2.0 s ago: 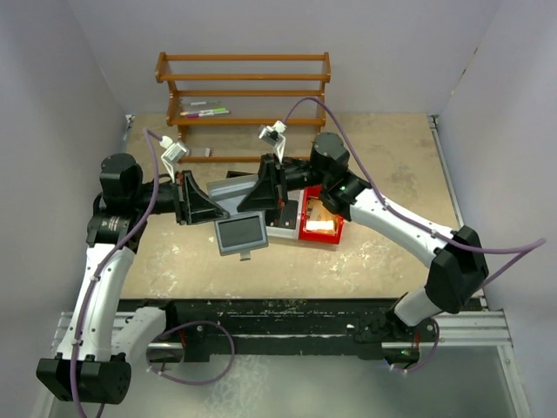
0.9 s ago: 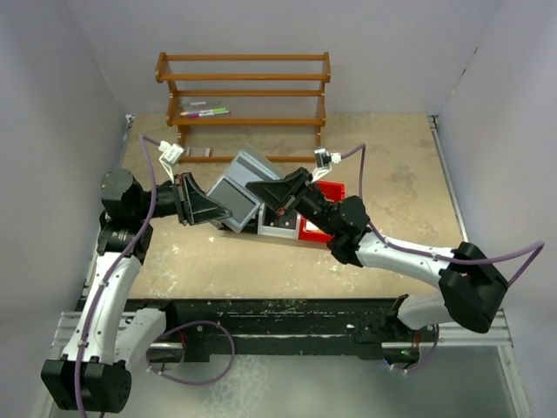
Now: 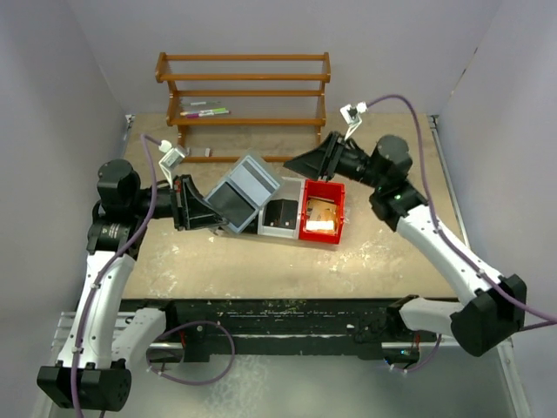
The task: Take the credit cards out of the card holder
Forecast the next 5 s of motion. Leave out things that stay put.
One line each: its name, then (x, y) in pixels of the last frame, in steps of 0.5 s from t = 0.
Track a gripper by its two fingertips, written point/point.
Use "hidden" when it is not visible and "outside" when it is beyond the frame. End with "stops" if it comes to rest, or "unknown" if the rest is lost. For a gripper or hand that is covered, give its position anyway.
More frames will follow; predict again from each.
grey card holder with blue sleeves: (243, 193) (241, 192) (240, 194) (240, 197) (240, 199) (240, 199) (237, 190) (235, 181) (237, 181) (239, 186) (241, 188)
black card: (231, 205) (231, 204) (231, 207) (230, 209) (230, 211) (232, 210) (262, 198) (292, 186) (287, 202) (282, 211) (281, 213)
robot's left gripper: (229, 216)/(229, 217) (229, 215)/(229, 216) (229, 218)/(229, 219) (229, 220)/(229, 221) (228, 222)/(228, 223) (228, 222)/(228, 223) (228, 221)/(227, 222) (224, 206)/(224, 207) (222, 205)/(223, 206) (224, 210)/(224, 211) (225, 213)/(225, 214)
robot's right gripper: (284, 164)/(289, 161) (254, 194)/(255, 186) (248, 205)/(248, 200) (242, 207)/(241, 203) (239, 207)/(239, 206) (241, 206)/(241, 205) (247, 198)/(247, 198) (303, 179)/(303, 179) (296, 206)/(296, 206) (275, 200)/(279, 201) (276, 167)/(290, 165)

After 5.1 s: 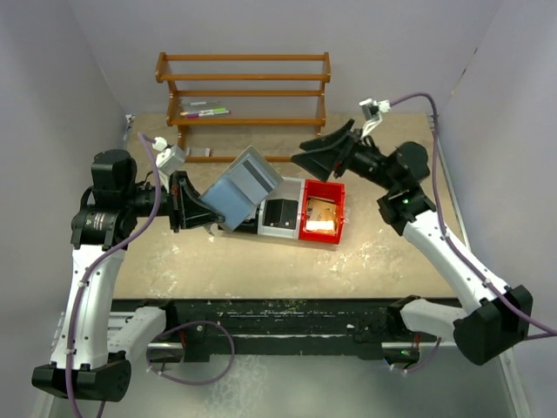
grey card holder with blue sleeves: (241, 188) (240, 190) (237, 192) (231, 193) (228, 194) (231, 191) (237, 188) (240, 188) stops
silver printed card: hidden hidden hidden hidden hidden hidden (232, 196) (231, 200) (231, 204) (229, 210) (227, 205)
robot's left gripper: (225, 214)/(225, 215) (225, 215)/(225, 216) (226, 212)/(226, 213) (224, 202)/(224, 203) (223, 201)/(224, 202) (225, 204)/(226, 205) (226, 205)/(226, 206) (226, 209)/(226, 210) (227, 214)/(227, 215) (225, 220)/(225, 221) (227, 215)/(224, 230)
robot's right gripper: (290, 158)/(297, 147) (270, 187)/(267, 168) (251, 183)/(251, 182) (243, 191)/(243, 190) (236, 203)/(239, 195) (241, 203)/(251, 188) (248, 195)/(256, 186) (257, 188)/(258, 188) (259, 194)/(260, 194) (257, 188)/(258, 181) (256, 184)/(256, 184)

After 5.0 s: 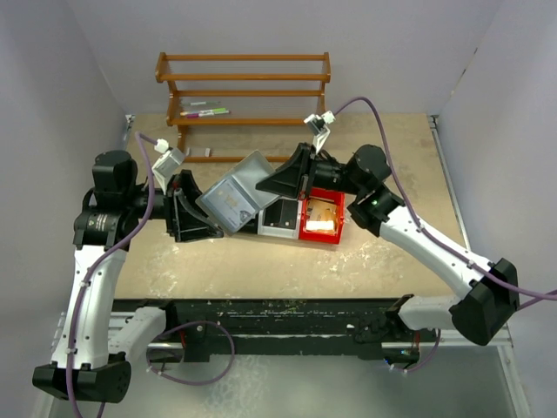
silver printed card: (227, 205) (227, 212) (227, 212) (230, 205) (229, 205) (228, 207) (228, 209) (233, 207) (238, 204) stops
robot's left gripper: (227, 215)/(224, 231) (227, 218)/(226, 225) (227, 220)/(227, 222) (228, 211)/(228, 213) (228, 211)/(228, 213) (228, 213)/(228, 215) stops
robot's right gripper: (257, 184)/(257, 184) (256, 192)/(256, 192) (254, 195)/(254, 193) (277, 163)/(286, 158) (248, 195)/(251, 188) (243, 203)/(245, 198) (240, 203)/(240, 203) (244, 204)/(244, 204) (250, 203)/(250, 203) (243, 202)/(243, 198) (242, 205)/(242, 205)

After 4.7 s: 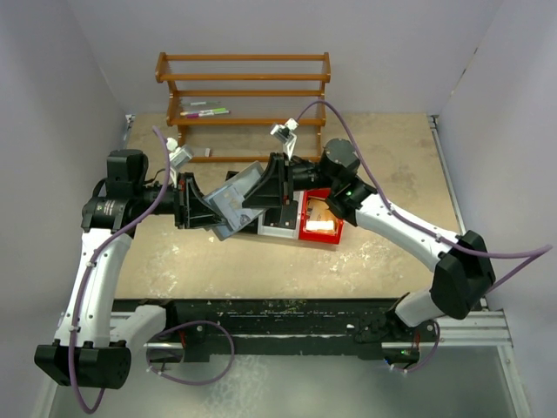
grey card holder with blue sleeves: (237, 201) (238, 201) (229, 188) (218, 175) (220, 184) (224, 190) (228, 193) (231, 195) stops
silver printed card: (236, 205) (238, 204) (262, 189) (276, 179) (249, 189) (244, 209) stops
robot's left gripper: (227, 216)/(228, 218) (227, 216)/(228, 218) (219, 202)/(221, 204) (205, 190)/(207, 192) (207, 199)/(209, 201) (209, 205)/(212, 208) (212, 208)/(214, 210) (217, 209)/(218, 212) (221, 211)/(222, 213) stops
robot's right gripper: (242, 204)/(241, 202) (246, 202)/(246, 202) (295, 174)/(295, 174) (277, 181)/(277, 181) (248, 183)/(248, 183) (241, 193)/(243, 193) (242, 183)/(256, 187) (278, 153)/(291, 143) (240, 203)/(248, 187) (228, 208)/(238, 196) (236, 203)/(236, 203)

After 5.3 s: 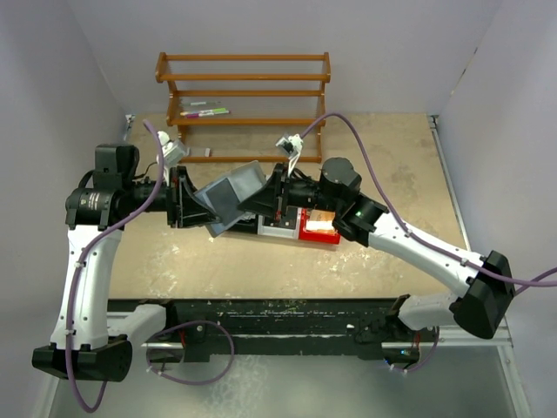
grey card holder with blue sleeves: (231, 198) (231, 203) (232, 204) (232, 204) (233, 203) (238, 199) (241, 194) stops
robot's left gripper: (222, 212)/(223, 218) (221, 220)/(221, 224) (221, 223)/(221, 229) (221, 224)/(221, 228) (220, 227)/(220, 231) (221, 221)/(219, 238) (223, 215)/(223, 225) (219, 198)/(225, 205) (222, 211)/(224, 213) stops
robot's right gripper: (239, 204)/(239, 204) (240, 209)/(240, 208) (242, 210)/(242, 209) (244, 210)/(244, 210) (243, 211)/(243, 211) (248, 205)/(248, 205) (250, 201)/(250, 201) (253, 199)/(253, 199) (254, 201)/(254, 200) (253, 204)/(253, 203) (252, 206)/(252, 206)

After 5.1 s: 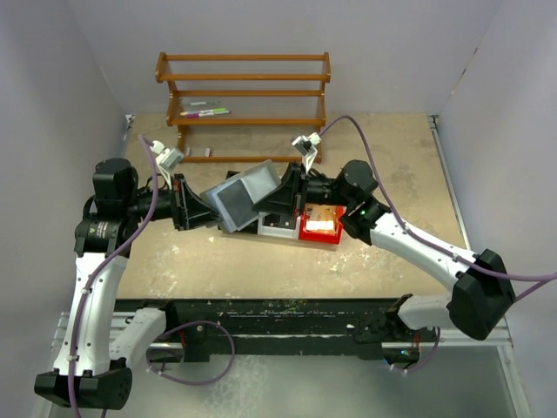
grey card holder with blue sleeves: (241, 196) (231, 212) (229, 212) (231, 218) (231, 225) (231, 226) (230, 224) (229, 221) (233, 217) (246, 205) (238, 216)
robot's left gripper: (223, 212)/(224, 214) (224, 210)/(225, 211) (220, 208)/(221, 208) (224, 215)/(224, 216) (225, 219)/(225, 220) (225, 220)/(225, 221) (224, 218)/(224, 218) (224, 220)/(224, 220) (223, 209)/(225, 224) (215, 196)/(226, 216) (216, 200)/(228, 214)
robot's right gripper: (251, 207)/(251, 207) (240, 225)/(240, 221) (251, 215)/(259, 196) (253, 230)/(252, 215) (261, 239)/(257, 229) (262, 239)/(261, 236) (257, 224)/(257, 217) (253, 222)/(254, 213) (245, 215)/(245, 215) (267, 201)/(268, 200) (248, 216)/(248, 215)

